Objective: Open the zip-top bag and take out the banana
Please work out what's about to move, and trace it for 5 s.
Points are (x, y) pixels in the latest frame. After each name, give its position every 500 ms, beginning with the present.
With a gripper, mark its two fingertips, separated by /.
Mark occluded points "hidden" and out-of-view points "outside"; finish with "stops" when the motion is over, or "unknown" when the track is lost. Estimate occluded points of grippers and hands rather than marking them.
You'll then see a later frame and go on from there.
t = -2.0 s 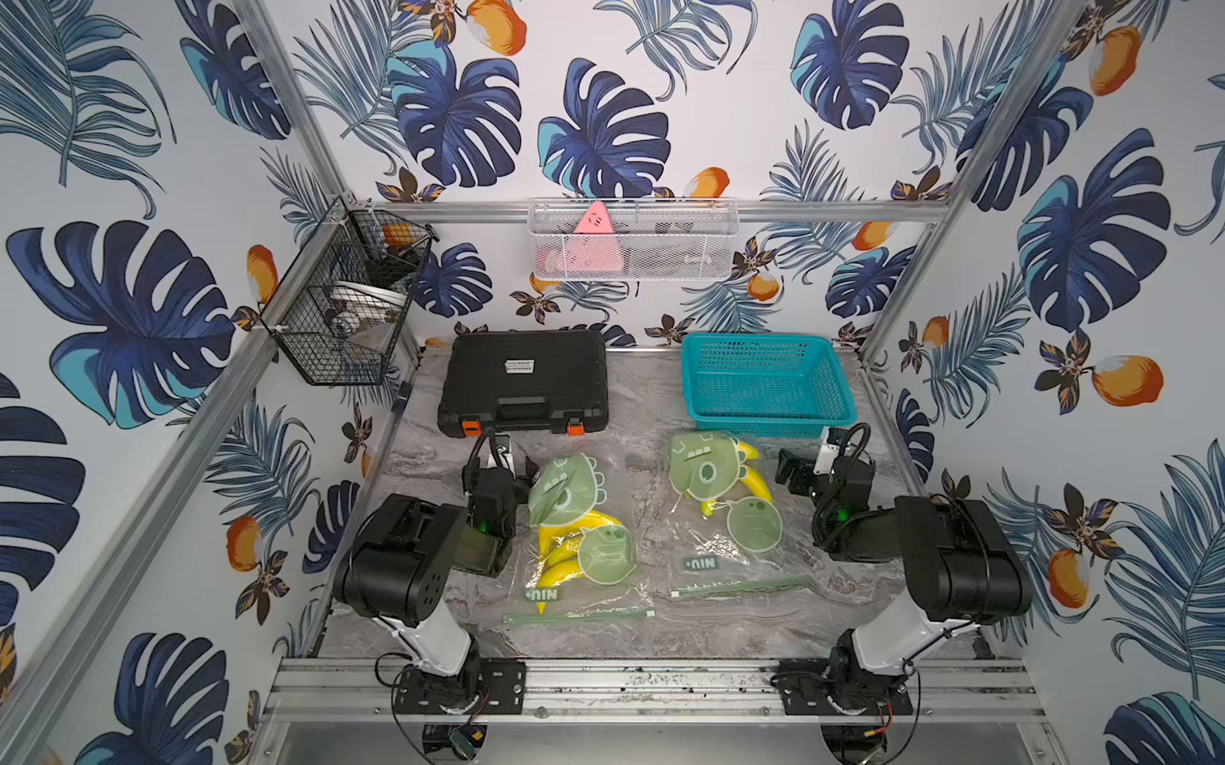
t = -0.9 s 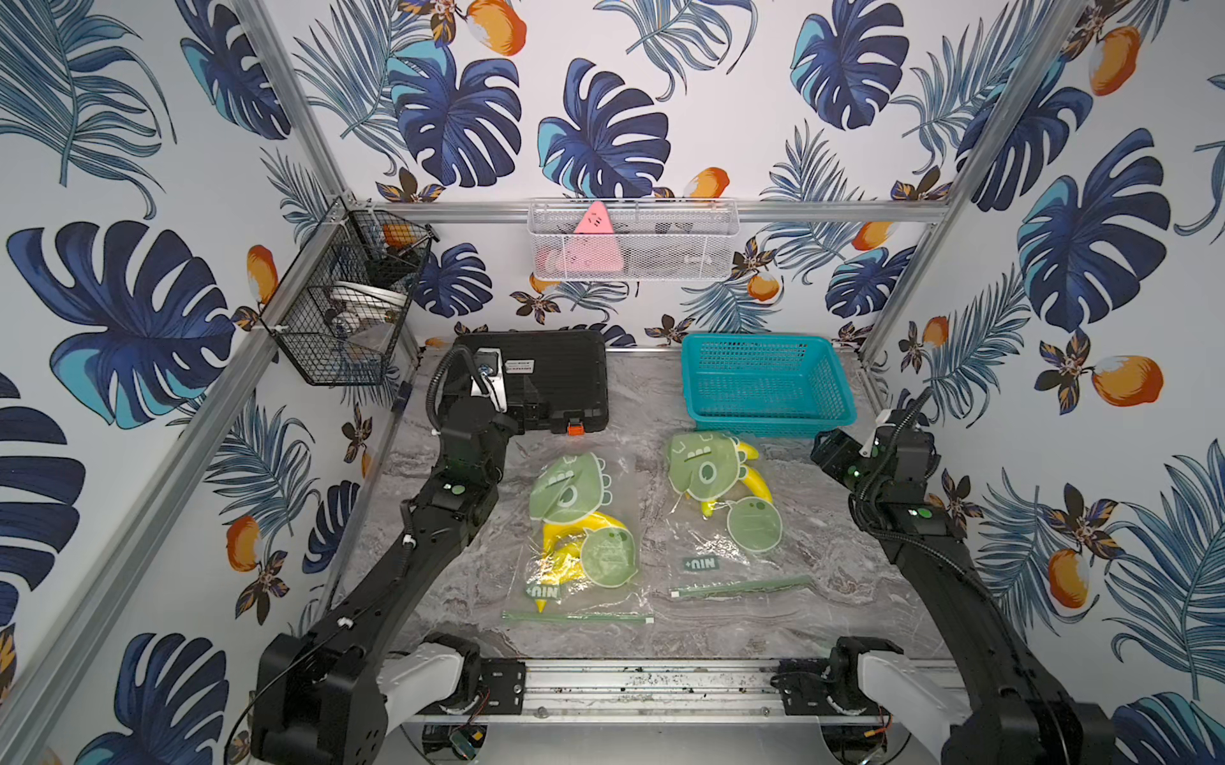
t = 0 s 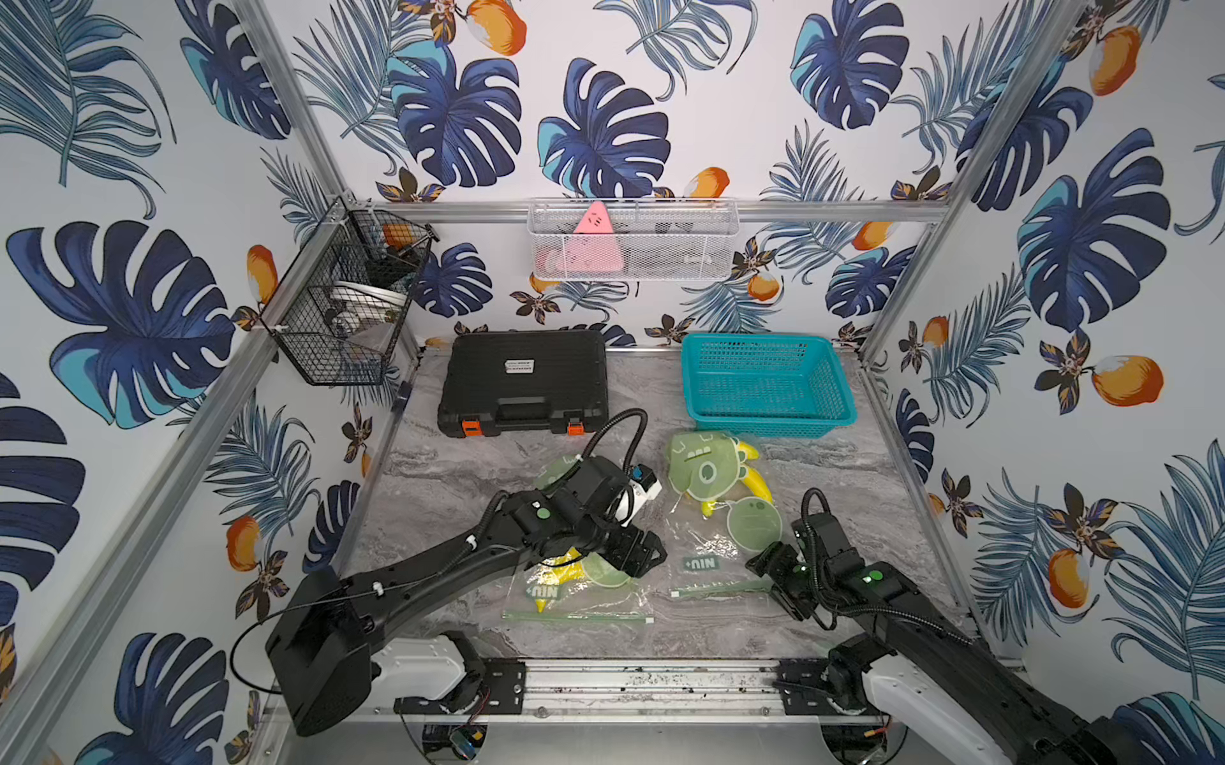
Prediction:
clear zip-top bag with green print: (729, 513) (729, 513) (729, 513) (734, 505) (737, 478) stops
robot's left gripper: (634, 534)/(664, 556) (652, 554)/(682, 565) (663, 563)/(686, 568) (700, 548)/(700, 548) (702, 476)/(702, 476) (704, 470)/(704, 469) (706, 466)/(706, 466) (705, 466)/(706, 466) (705, 468)/(706, 467) (703, 467)/(711, 457) (678, 452)/(690, 447)
robot's right gripper: (747, 565)/(770, 593) (753, 572)/(773, 599) (753, 569)/(771, 596) (759, 534)/(783, 558) (719, 524)/(752, 515) (706, 517)/(733, 493) (699, 509)/(717, 484) (691, 501)/(702, 480) (694, 486)/(699, 477) (709, 471)/(712, 468) (716, 468)/(718, 465)

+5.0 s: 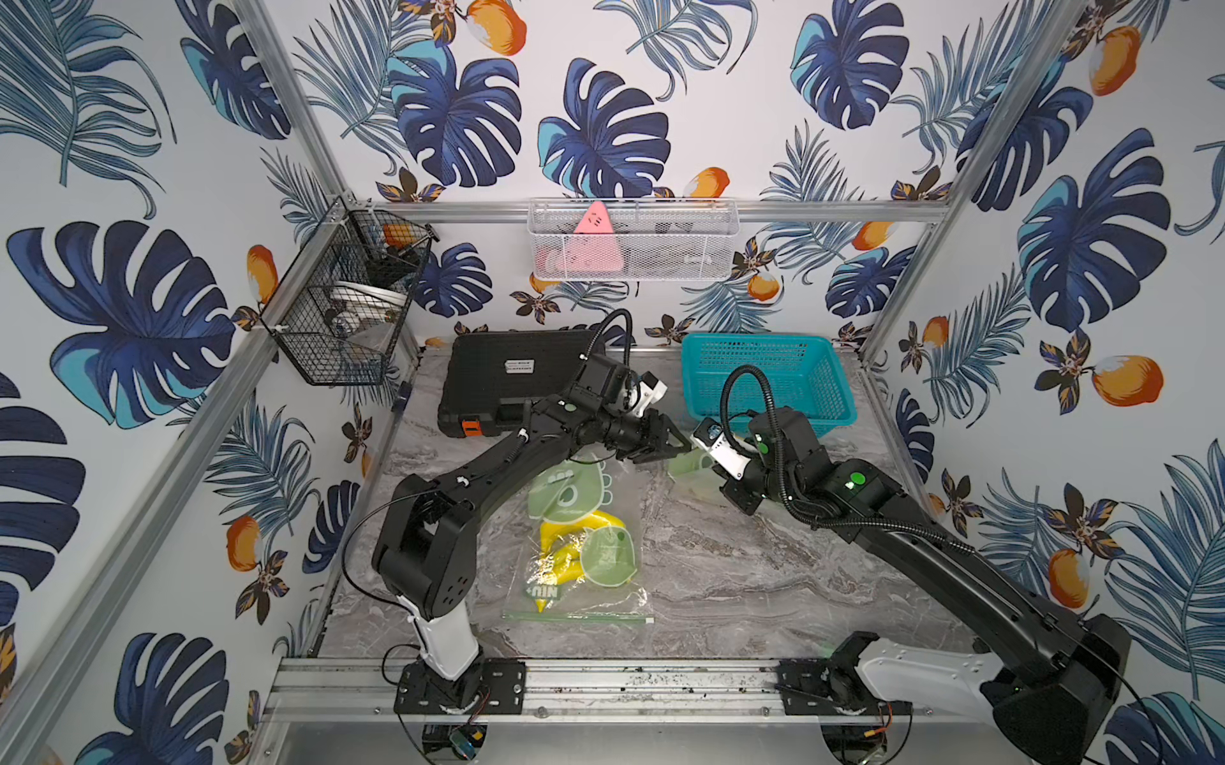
robot's left gripper: (678, 452)/(690, 447) (682, 465)/(695, 468) (702, 456)/(709, 461) (707, 467)/(714, 476) (709, 462)/(718, 477) (704, 445)/(716, 469) (709, 460)/(718, 484) (726, 468)/(726, 470) stops
robot's right gripper: (716, 468)/(718, 465) (713, 461)/(715, 458) (713, 466)/(715, 463) (718, 465)/(721, 462) (718, 465)/(721, 462) (722, 467)/(725, 465) (721, 465)/(723, 462) (719, 461)/(722, 458) (730, 459)/(740, 449) stops

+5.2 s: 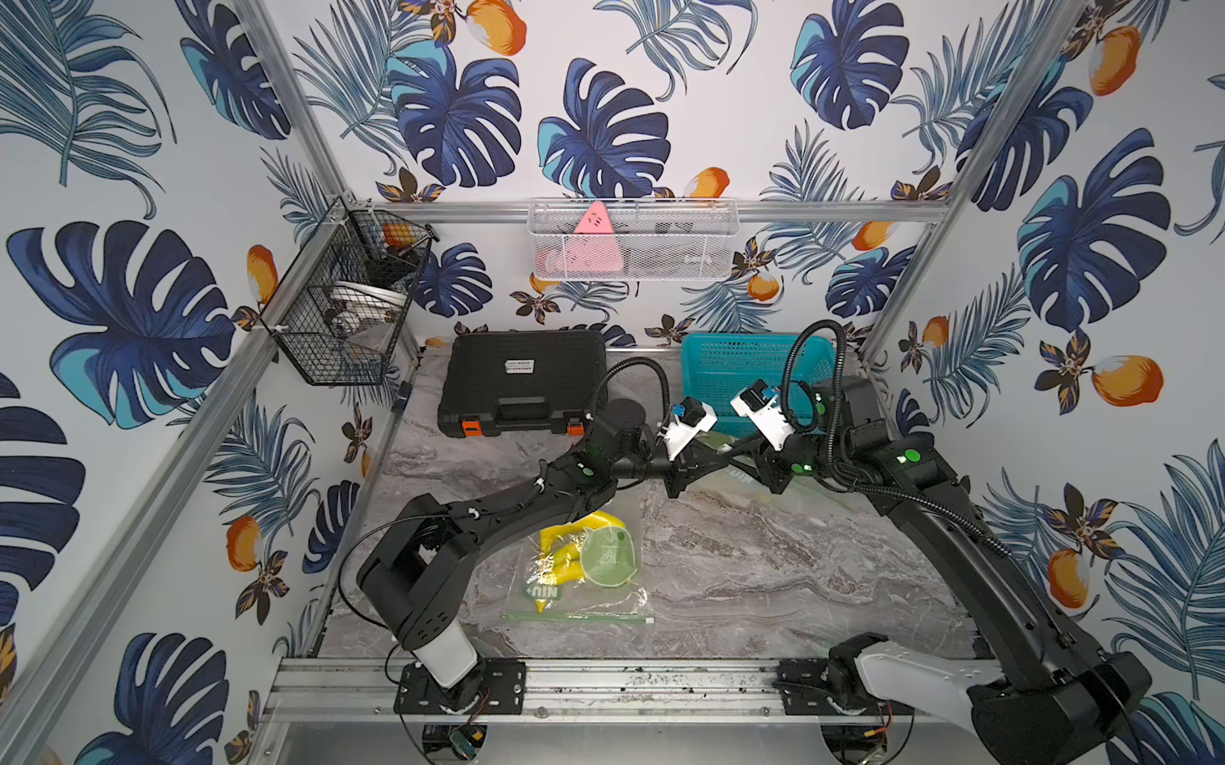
robot's left gripper: (728, 461)/(728, 461) (727, 461)/(728, 462) (715, 448)/(715, 448) (717, 446)/(717, 447) (717, 450)/(717, 451) (717, 450)/(717, 451) (716, 451)/(717, 451) (716, 451)/(716, 452) (716, 451)/(716, 451) (690, 424)/(696, 434) (698, 438)/(702, 448)

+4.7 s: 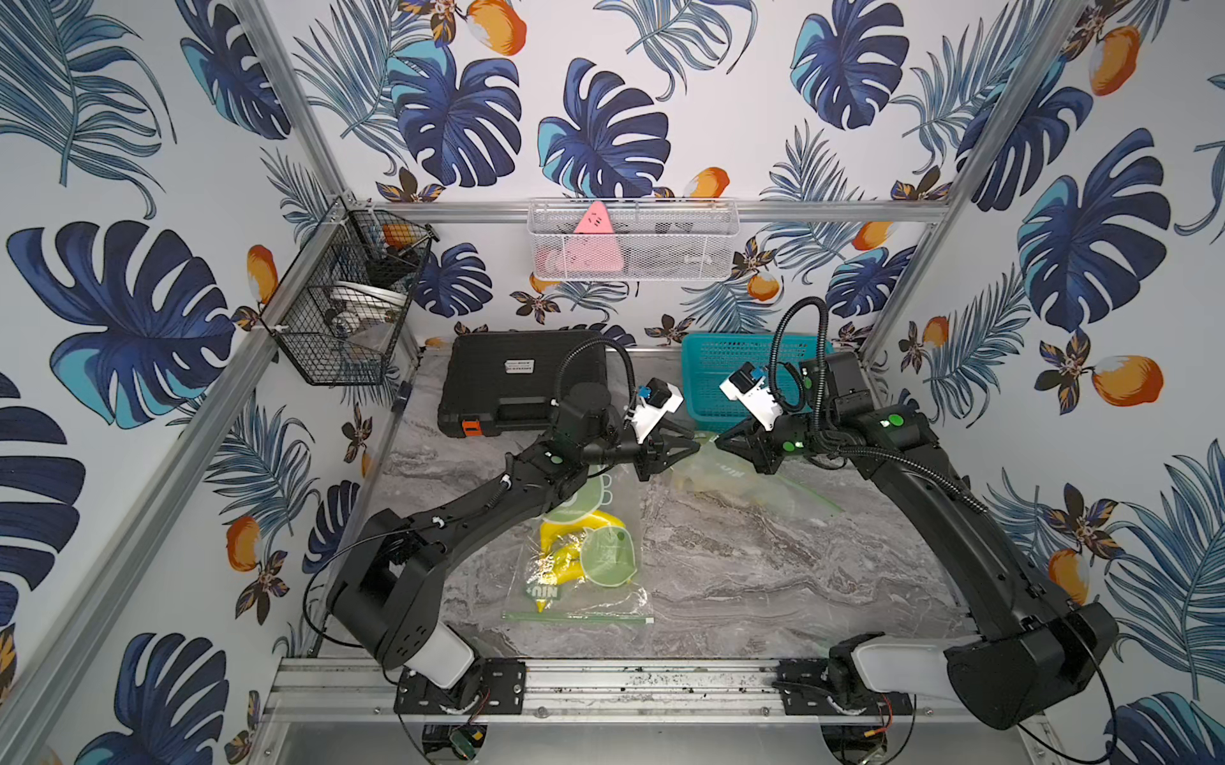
clear zip-top bag with green print: (747, 474) (747, 474) (747, 474) (747, 475) (745, 476) (738, 478) (717, 469) (702, 461) stops
yellow banana: (720, 474) (720, 474) (720, 474) (720, 474) (720, 474) (718, 476) (707, 473) (695, 469) stops
robot's left gripper: (694, 436)/(699, 446) (700, 437)/(705, 448) (703, 437)/(707, 446) (705, 439)/(707, 444) (710, 441)/(710, 441) (700, 436)/(701, 437) (673, 410)/(673, 410) (659, 399)/(660, 400) (650, 391)/(650, 391) stops
robot's right gripper: (717, 443)/(719, 440) (715, 442)/(717, 440) (714, 442)/(715, 439) (713, 441)/(715, 438) (713, 439)/(715, 437) (718, 448)/(720, 446) (744, 466)/(746, 464) (754, 494)/(756, 493) (758, 495)/(761, 494) (746, 485)/(775, 473) (723, 447)/(747, 438)

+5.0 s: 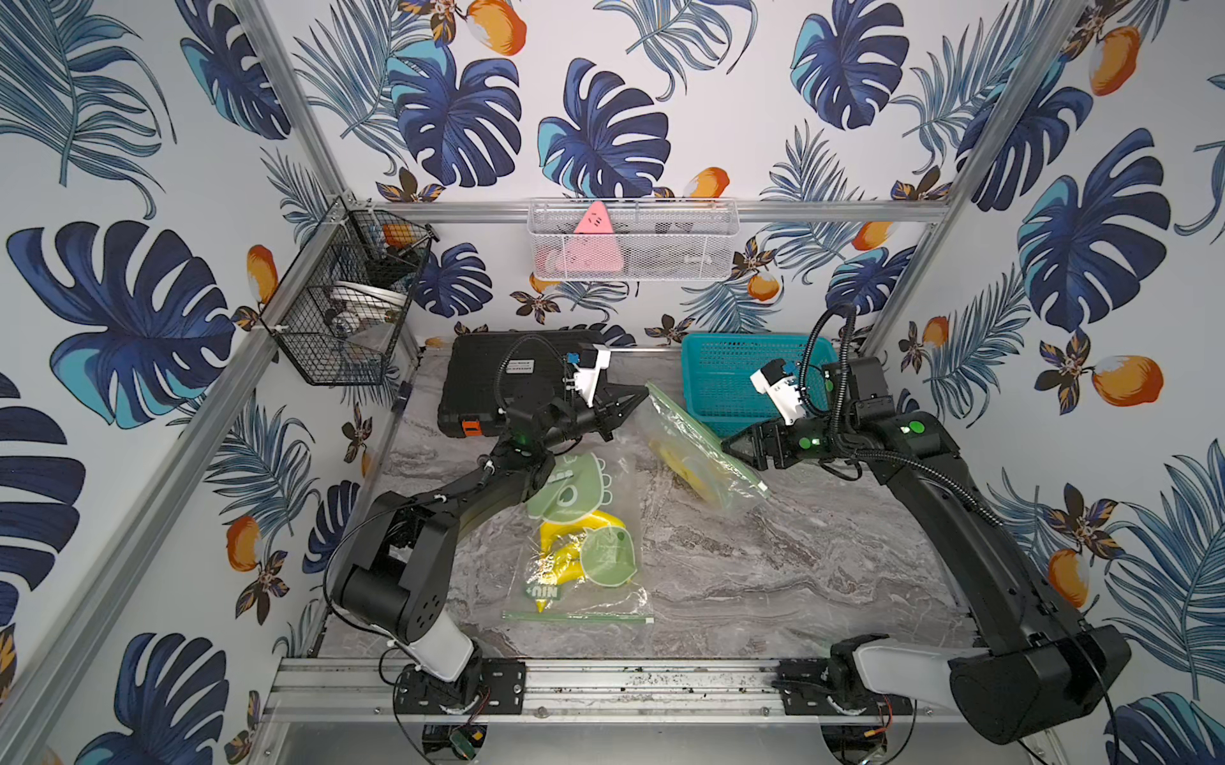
clear zip-top bag with green print: (697, 453) (697, 458) (692, 465) (694, 468) (689, 473) (685, 475) (687, 474) (691, 475) stops
robot's left gripper: (647, 391)/(647, 391) (649, 395)/(649, 396) (648, 397)/(650, 399) (613, 400)/(637, 408) (636, 487)/(655, 486) (639, 477)/(659, 471) (653, 465)/(667, 457) (669, 457)/(669, 457) (663, 453)/(667, 451) (657, 459)/(661, 457) (646, 467)/(668, 456)
robot's right gripper: (723, 447)/(747, 438) (704, 440)/(718, 435) (692, 443)/(693, 443) (704, 445)/(705, 444) (673, 468)/(674, 467) (671, 469)/(672, 469) (659, 467)/(660, 467) (659, 468)/(660, 468) (668, 464)/(669, 464) (683, 458)/(684, 457) (678, 449)/(680, 449)

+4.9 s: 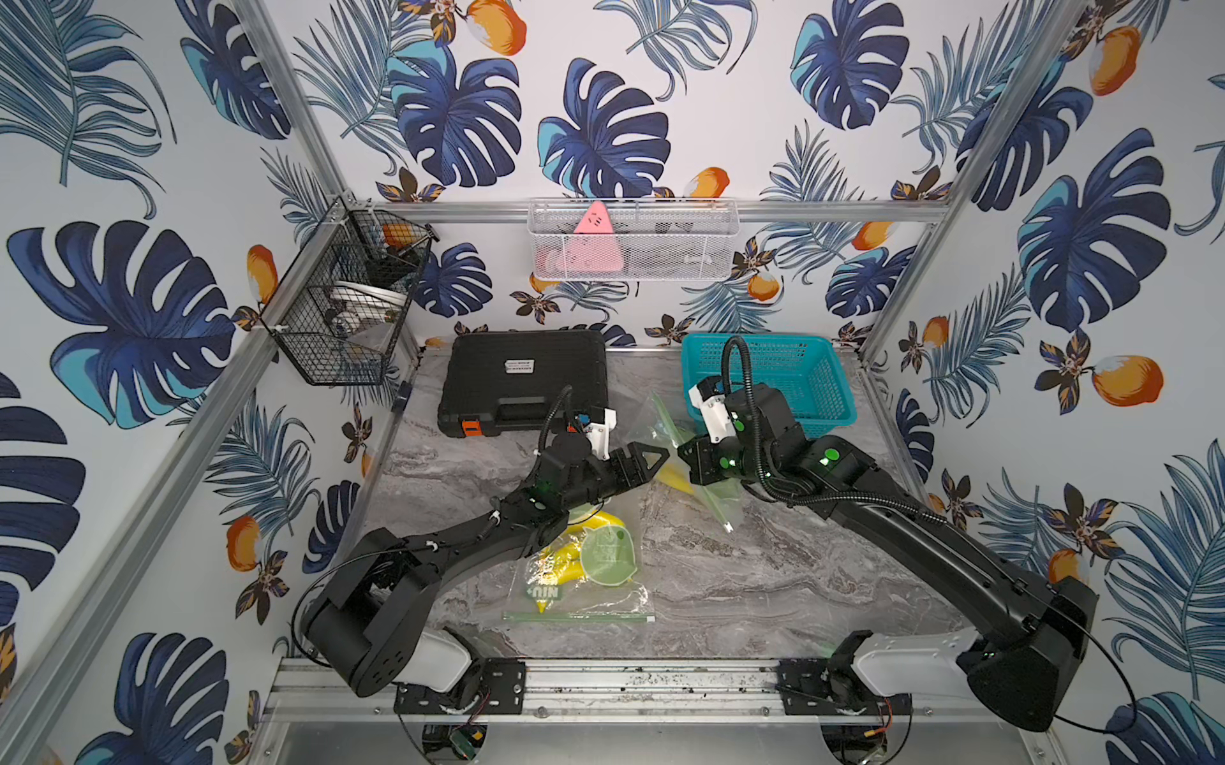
clear zip-top bag with green print: (699, 469) (695, 469) (695, 470) (686, 475) (675, 481) (672, 484) (672, 490) (672, 495) stops
robot's left gripper: (647, 463)/(668, 454) (653, 461)/(670, 448) (678, 445)/(680, 444) (665, 444)/(665, 443) (629, 415)/(648, 405) (620, 437)/(642, 426) (630, 436)/(635, 434) stops
robot's right gripper: (680, 451)/(681, 451) (672, 447)/(673, 447) (671, 454)/(672, 454) (673, 449)/(674, 449) (663, 465)/(664, 464) (651, 472)/(652, 472) (638, 491)/(656, 480) (648, 493)/(669, 483) (658, 523)/(673, 515) (655, 523)/(667, 517) (643, 525)/(654, 519)

